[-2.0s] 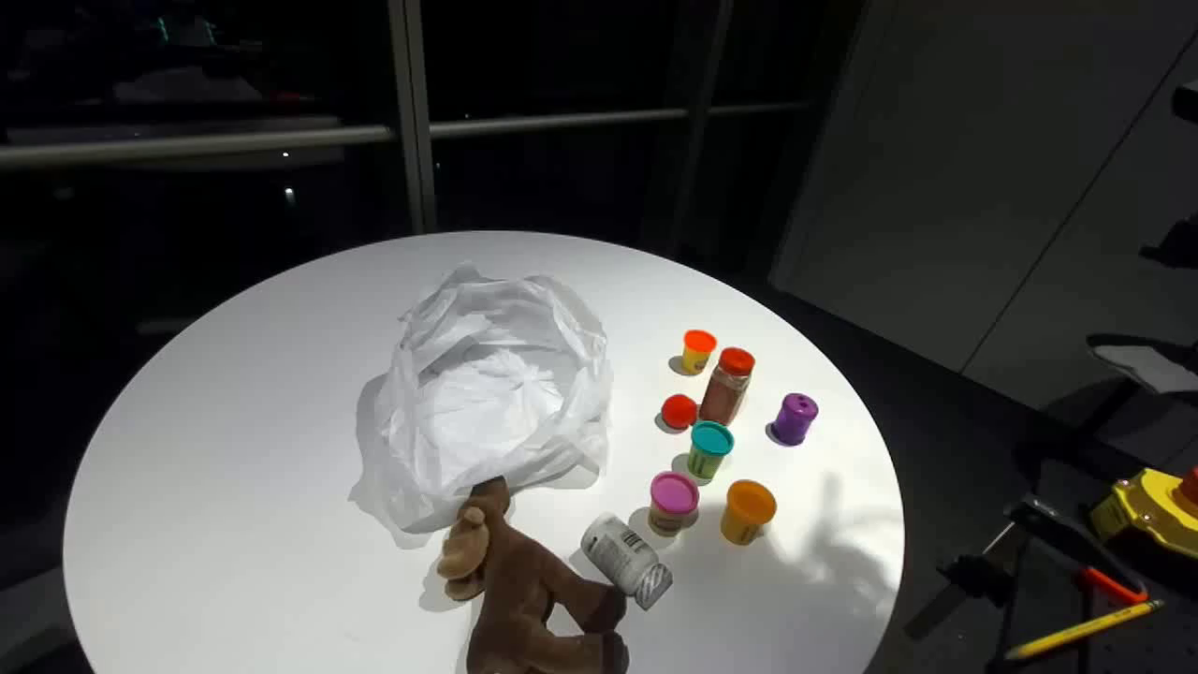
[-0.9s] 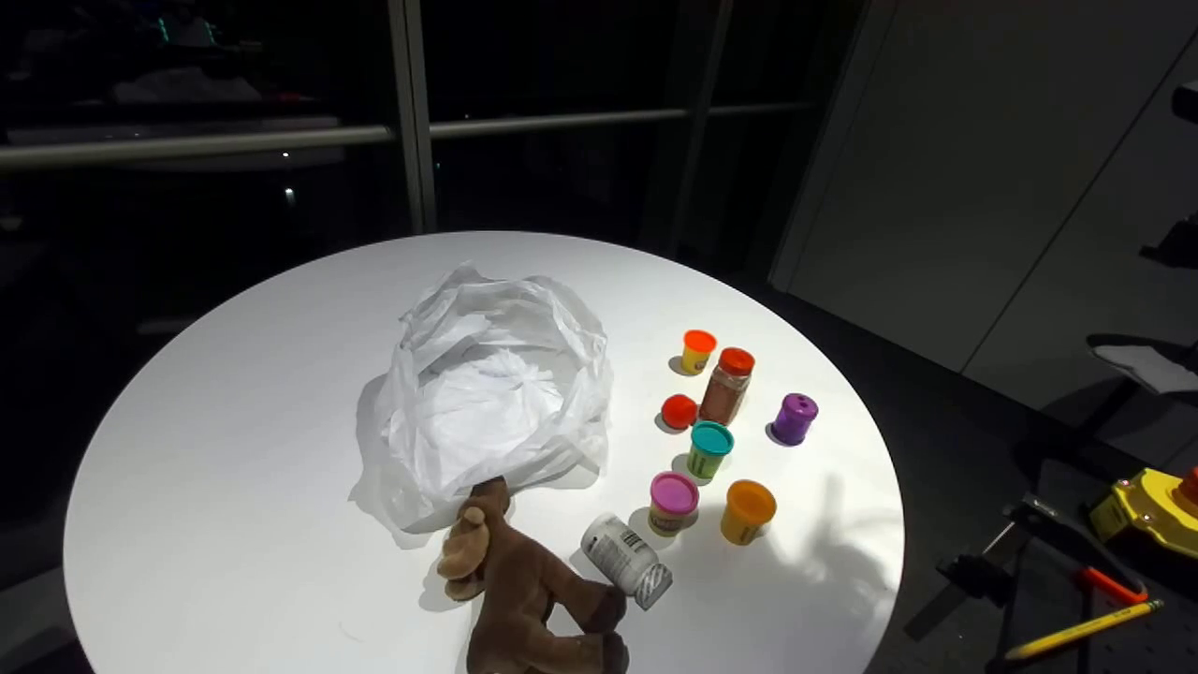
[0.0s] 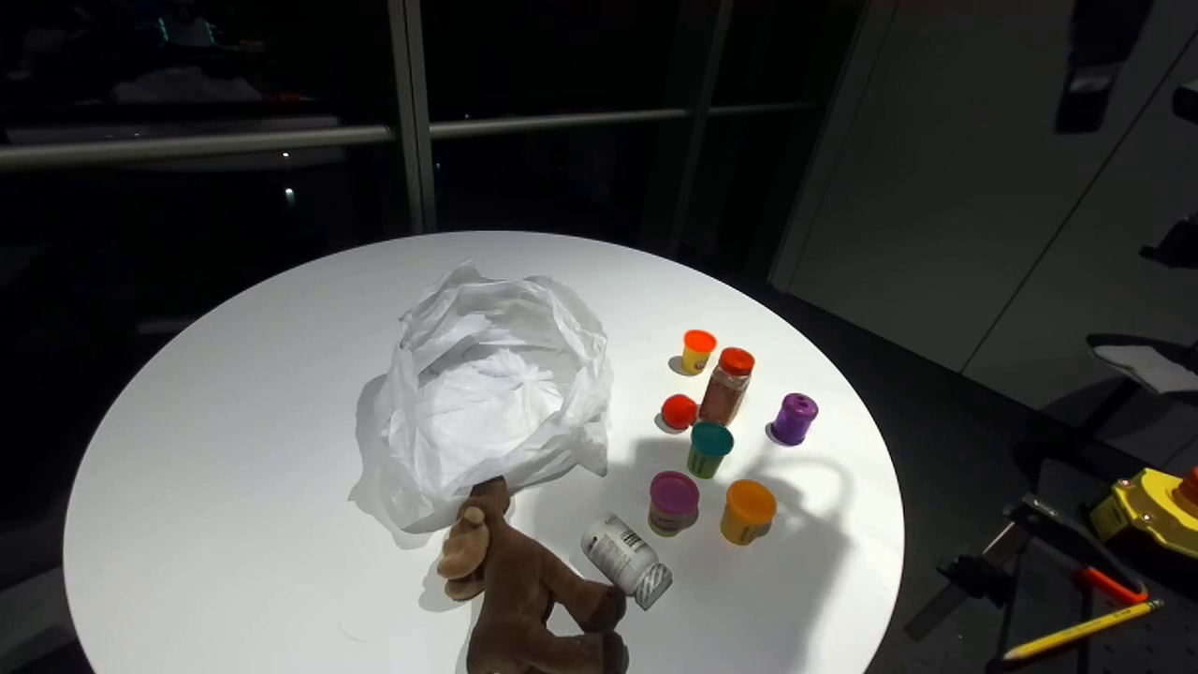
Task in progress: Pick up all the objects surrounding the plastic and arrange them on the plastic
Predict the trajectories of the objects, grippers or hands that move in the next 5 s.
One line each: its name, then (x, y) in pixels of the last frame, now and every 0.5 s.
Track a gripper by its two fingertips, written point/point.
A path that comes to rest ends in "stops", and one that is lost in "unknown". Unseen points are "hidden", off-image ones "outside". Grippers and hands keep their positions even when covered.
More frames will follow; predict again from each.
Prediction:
small yellow tub with red lid: (698, 350) (698, 350) (698, 350) (698, 350) (698, 350) (698, 350) (676, 347) (634, 340) (592, 333) (560, 346) (567, 364)
gripper: (1071, 123)/(1074, 133) (891, 254)/(850, 276) (786, 276)/(739, 295) (743, 296)/(698, 314) (730, 320)/(686, 335) (727, 338)/(684, 353) (714, 349)/(689, 358) (693, 307)/(667, 315) (616, 309)/(587, 320) (571, 345)/(543, 359) (585, 365)/(559, 380)

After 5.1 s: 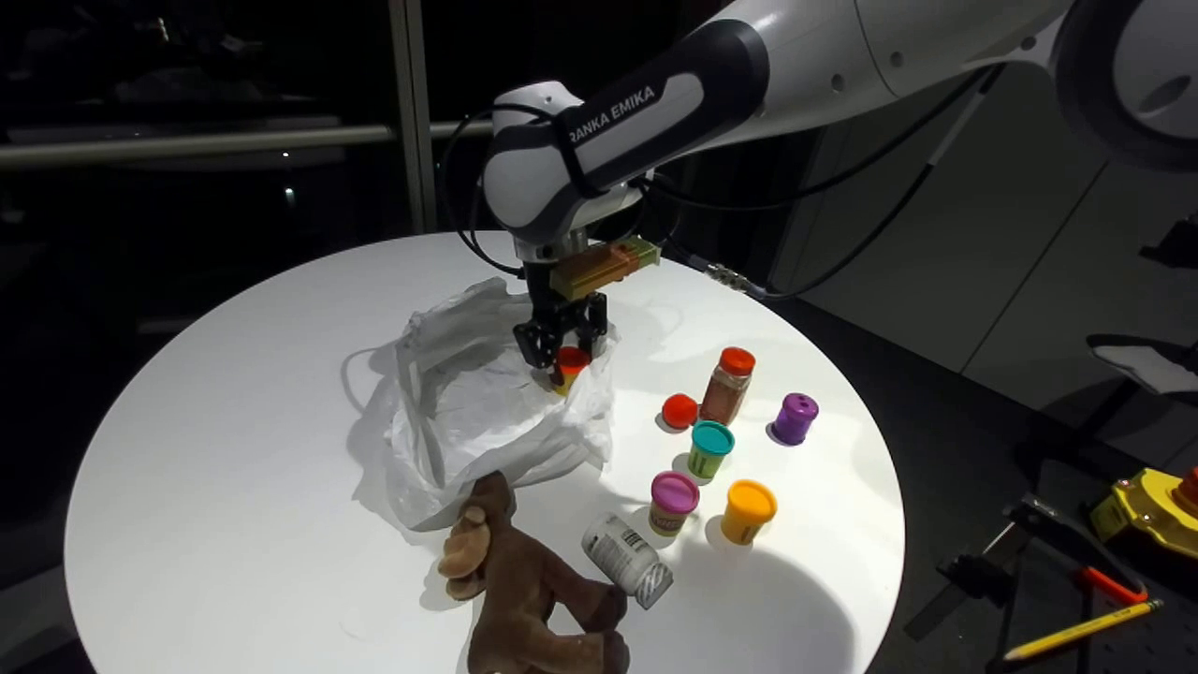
small yellow tub with red lid: (571, 369) (592, 357) (605, 351) stops
white plastic bag: (500, 403) (528, 383) (544, 370) stops
gripper: (587, 369)/(561, 384) (605, 358)/(580, 374) (623, 337)/(591, 359) (627, 259)/(577, 279) (676, 262)/(628, 285) (735, 309)/(695, 336) (811, 346)/(779, 377) (784, 347)/(754, 383) (773, 339)/(742, 373) (762, 342)/(727, 371) (747, 366)/(727, 381)

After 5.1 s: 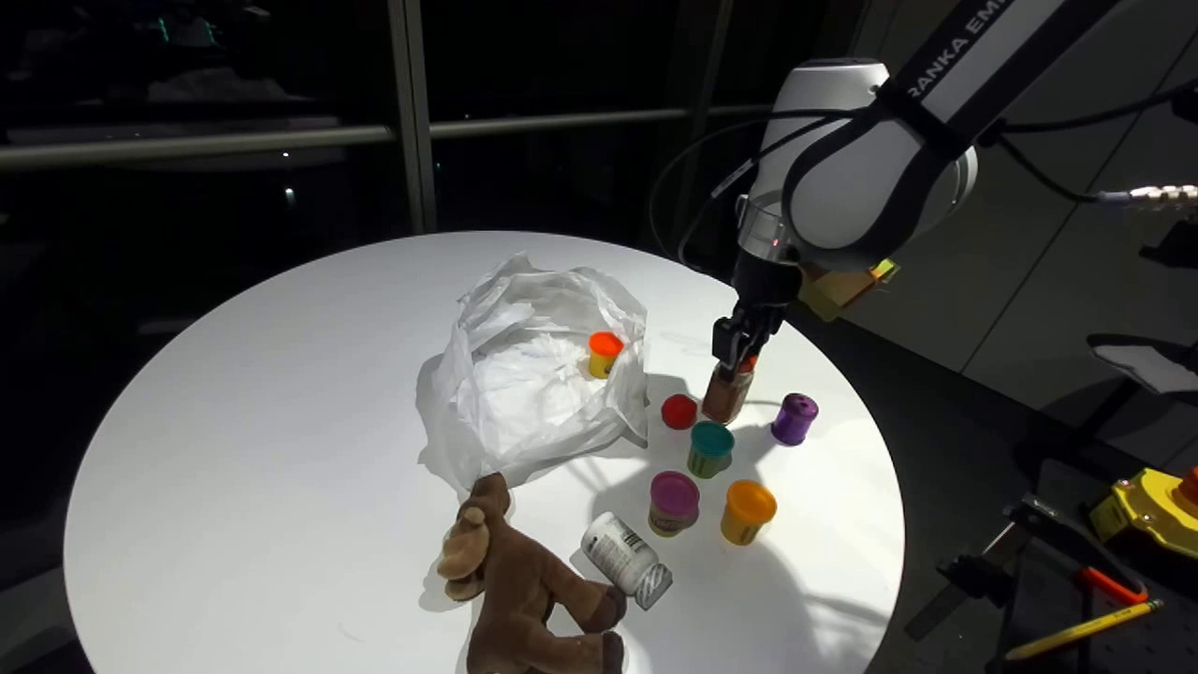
brown spice jar with red lid: (730, 386) (743, 342) (693, 319) (629, 302) (573, 288) (574, 300) (576, 312) stops
gripper: (746, 365)/(727, 380) (758, 332)/(739, 346) (715, 231)/(693, 244) (633, 274)/(610, 287) (584, 263)/(561, 274) (580, 279)/(557, 290) (591, 292)/(568, 303) (591, 274)/(551, 289) (583, 221)/(533, 236) (650, 259)/(601, 277) (734, 340)/(691, 367)

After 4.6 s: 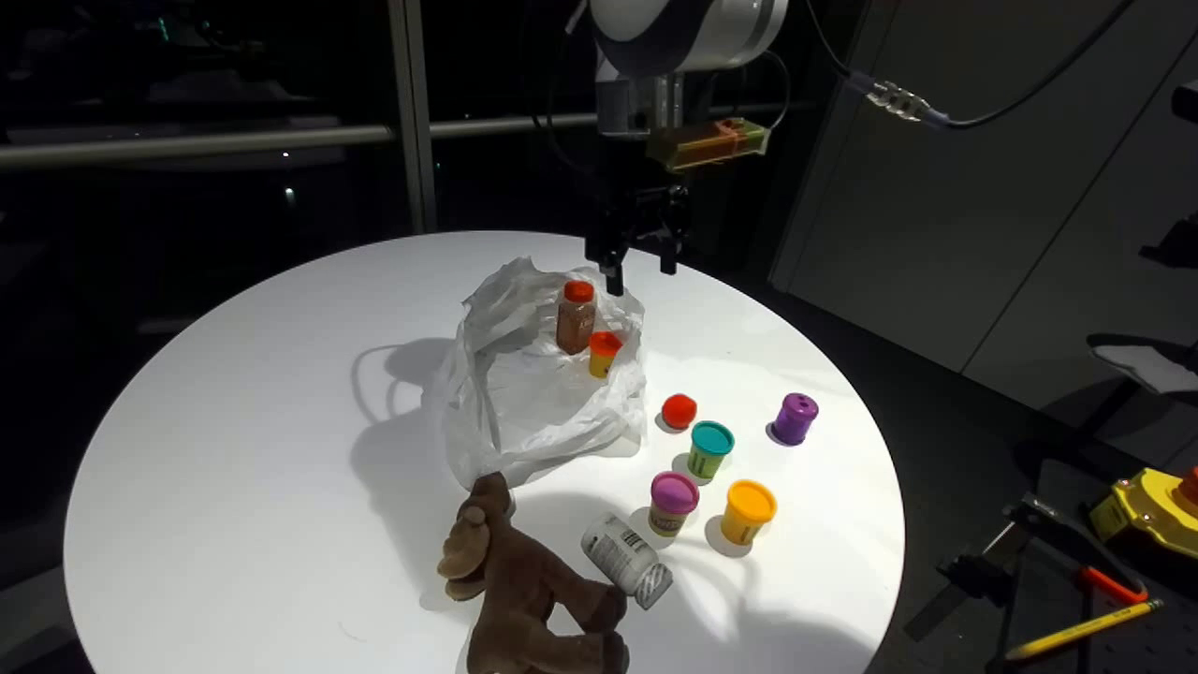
small red ball: (680, 410) (680, 410) (680, 410) (680, 410) (680, 410) (678, 393) (676, 377) (673, 355) (646, 304) (611, 334) (582, 362)
gripper: (667, 273)/(618, 293) (746, 358)/(705, 387) (733, 384)/(694, 414) (724, 377)/(685, 406) (711, 373)/(672, 400) (706, 397)/(668, 425) (692, 407)/(671, 423) (687, 356)/(663, 367) (659, 293)/(629, 303) (627, 340)/(599, 353) (598, 364)/(572, 378)

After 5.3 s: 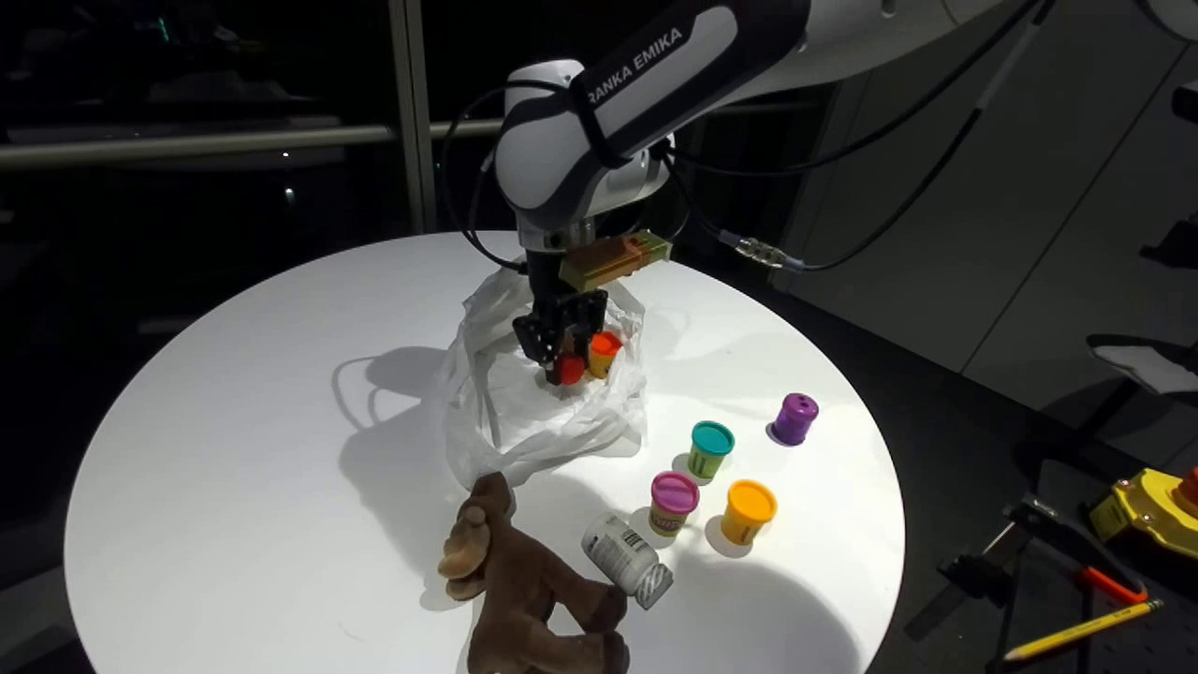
gripper: (583, 367)/(558, 382) (567, 344)/(521, 369) (574, 317)/(524, 340) (648, 348)/(601, 372) (702, 338)/(669, 374) (780, 399)/(756, 443) (761, 393)/(735, 437) (748, 394)/(721, 435) (737, 410)/(710, 451) (732, 423)/(706, 464) (718, 436)/(703, 459)

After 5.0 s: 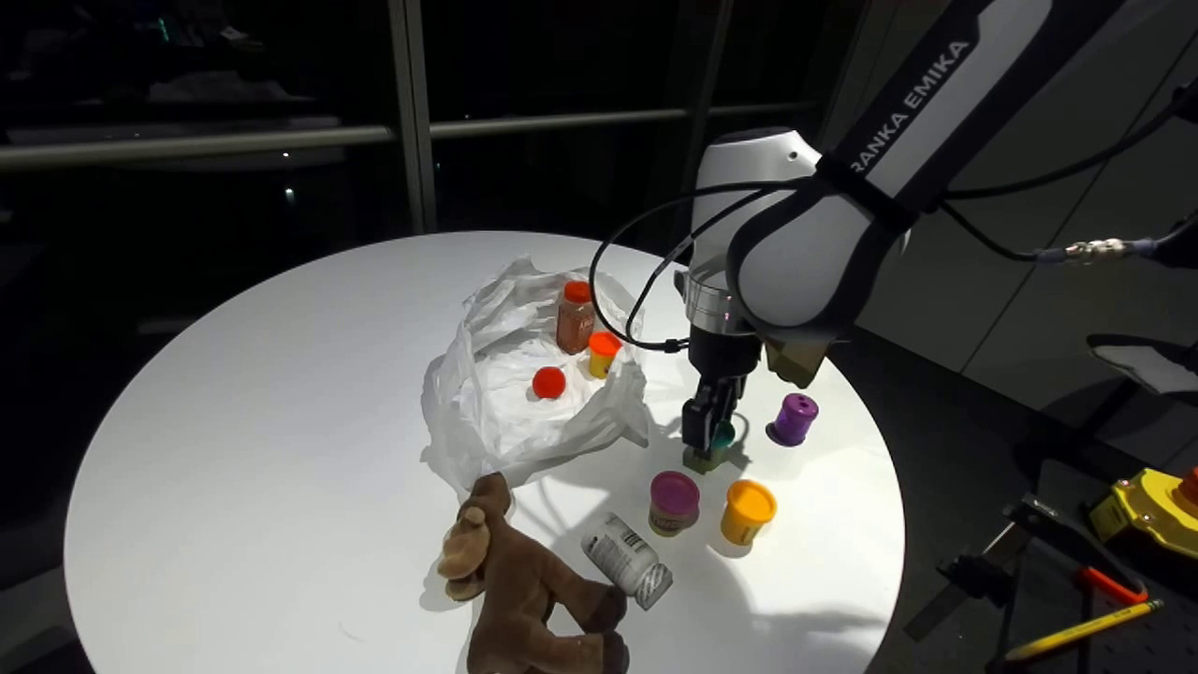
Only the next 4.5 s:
tub with teal lid: (708, 444) (703, 387) (659, 346) (611, 350) (587, 353) (581, 371) stops
gripper: (718, 436)/(703, 459) (712, 383)/(697, 403) (669, 342)/(653, 362) (618, 345)/(599, 364) (594, 348)/(576, 366) (595, 370)/(577, 388) (577, 319)/(540, 352) (635, 303)/(593, 337) (705, 387)/(675, 439) (699, 469)/(679, 537)

